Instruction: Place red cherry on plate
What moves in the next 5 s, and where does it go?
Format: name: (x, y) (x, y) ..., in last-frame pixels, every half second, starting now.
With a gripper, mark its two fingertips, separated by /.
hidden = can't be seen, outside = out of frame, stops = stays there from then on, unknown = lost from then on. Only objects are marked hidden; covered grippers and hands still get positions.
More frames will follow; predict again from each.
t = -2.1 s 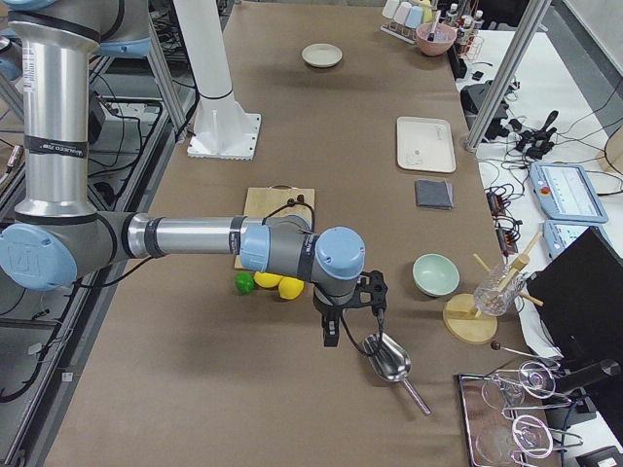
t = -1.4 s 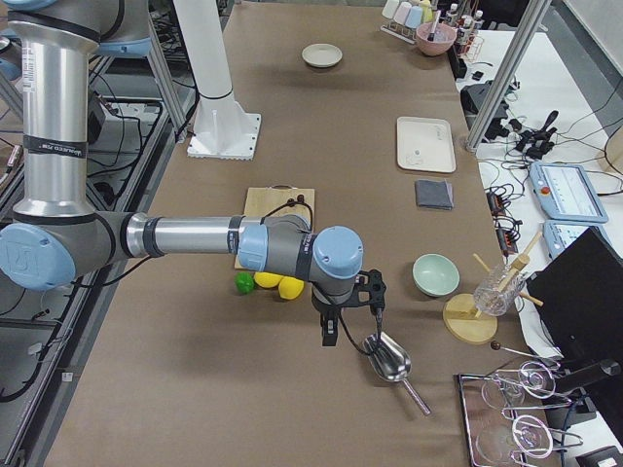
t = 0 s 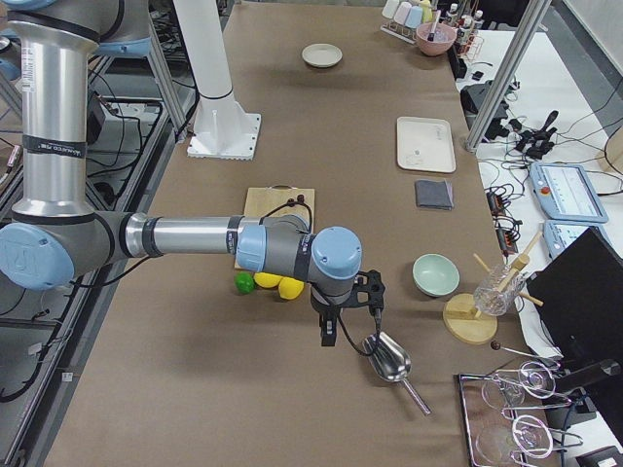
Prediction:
robot's left gripper: outside outside outside outside outside outside outside/(337, 1) (335, 15)/(331, 19) (327, 36)/(324, 40) (324, 41)/(321, 45) (322, 45)/(320, 48)

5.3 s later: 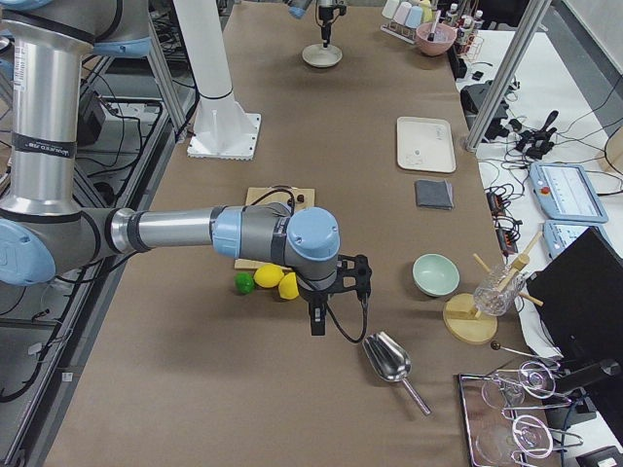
round cream plate: (322, 55) (322, 55) (334, 50) (348, 44) (353, 75) (349, 101) (340, 119) (330, 136) stops
robot's left gripper: (323, 47)/(320, 50) (322, 50)/(322, 51) (326, 48)/(326, 48) (345, 40)/(345, 40) (350, 65)/(350, 65) (342, 102)/(342, 102) (328, 120)/(328, 121) (330, 119)/(331, 122) (348, 100)/(347, 108) (354, 94)/(353, 102) (354, 94)/(354, 102)
robot's right gripper: (317, 291)/(319, 328) (318, 290)/(319, 326) (317, 288)/(319, 324) (320, 282)/(322, 319) (322, 280)/(324, 317) (323, 280)/(325, 316) (325, 275)/(327, 312) (335, 239)/(340, 271) (327, 202)/(334, 229) (311, 190)/(315, 214) (303, 186)/(306, 207)

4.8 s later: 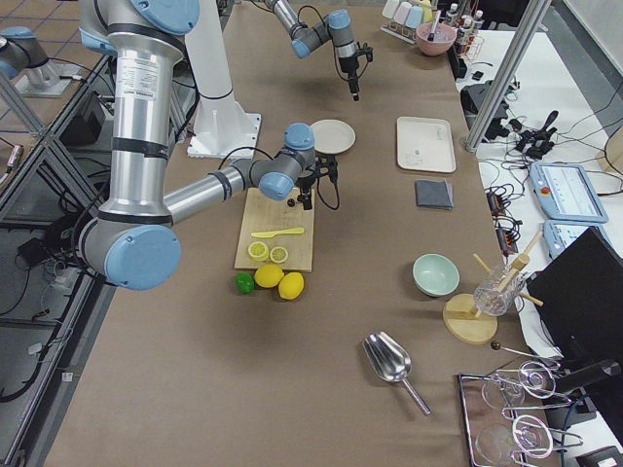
dark red cherry pair: (296, 200) (296, 200) (296, 200) (296, 200) (297, 200) (306, 180) (317, 156) (328, 131) (325, 137) stops
robot's left gripper: (354, 94)/(353, 102) (354, 93)/(354, 101) (354, 93)/(354, 101) (354, 93)/(353, 101) (354, 93)/(353, 101) (354, 93)/(354, 101) (356, 91)/(355, 99) (357, 90)/(357, 98) (357, 90)/(357, 98) (359, 88)/(360, 97) (365, 74)/(364, 82)
robot's right gripper: (304, 187)/(307, 209) (303, 187)/(306, 207) (301, 190)/(304, 207) (301, 195)/(302, 207) (303, 196)/(304, 202) (313, 165)/(313, 170) (324, 135)/(324, 140) (333, 130)/(334, 134) (329, 134)/(329, 139) (333, 125)/(333, 138) (357, 141)/(360, 158)

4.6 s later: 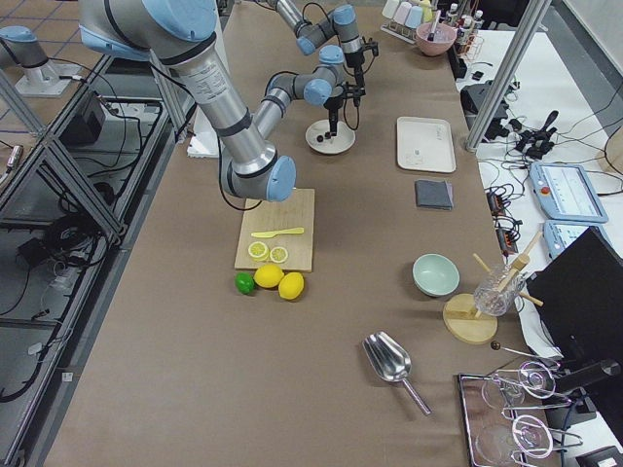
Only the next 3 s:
robot's left gripper: (361, 86)/(361, 95) (367, 70)/(365, 78) (376, 38)/(372, 46) (368, 3)/(363, 11) outside outside outside
robot's right gripper: (337, 122)/(337, 137) (362, 153)/(366, 171) (369, 222)/(377, 248) (346, 283)/(352, 317) (335, 299)/(339, 335) (340, 295)/(344, 331) (340, 292)/(343, 328)

